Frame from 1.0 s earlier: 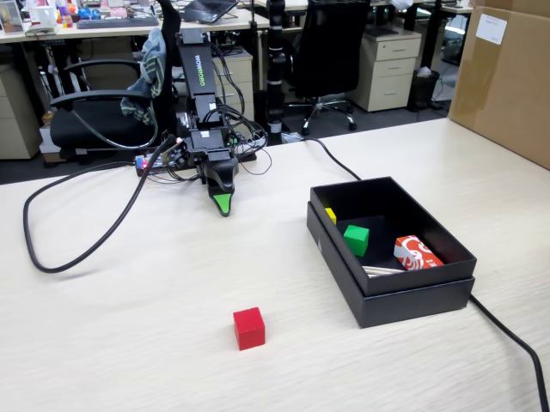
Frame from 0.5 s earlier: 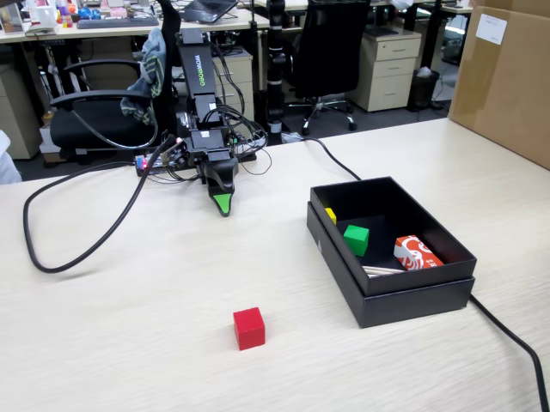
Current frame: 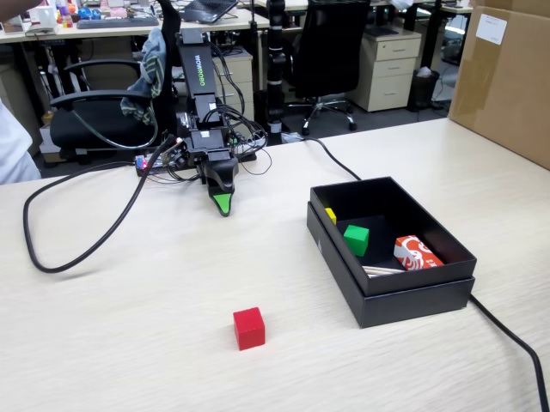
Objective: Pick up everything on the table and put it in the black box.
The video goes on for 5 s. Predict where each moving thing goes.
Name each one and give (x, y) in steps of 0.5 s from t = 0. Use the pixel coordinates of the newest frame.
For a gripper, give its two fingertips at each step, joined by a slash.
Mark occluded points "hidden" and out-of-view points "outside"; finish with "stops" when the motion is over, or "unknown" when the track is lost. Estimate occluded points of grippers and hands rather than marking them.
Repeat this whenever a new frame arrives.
red cube: (249, 329) (249, 329) (249, 329) (249, 329) (249, 329) (249, 329) (249, 327) (248, 319) (260, 276) (292, 186) (345, 157)
black robot gripper: (225, 215)/(224, 212) (222, 208)/(227, 199) (221, 171)/(220, 156) (235, 233)/(241, 226) (240, 270)/(248, 278) (242, 296)/(249, 318) (241, 305)/(245, 332) (240, 306)/(242, 330) (252, 275)/(257, 291) (280, 195)/(294, 200) (332, 166)/(352, 168)

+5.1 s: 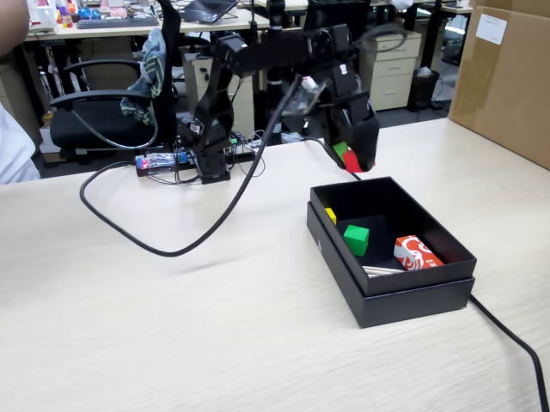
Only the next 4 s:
red cube: (358, 159) (366, 209) (366, 225) stops
black robot gripper: (345, 167)/(366, 169) (358, 211)/(376, 217) (352, 223)/(384, 232) (315, 174)/(344, 170) (248, 171)/(258, 163) (227, 196)/(230, 185) (226, 212)/(228, 198) (226, 213)/(226, 204) (226, 214)/(225, 211)

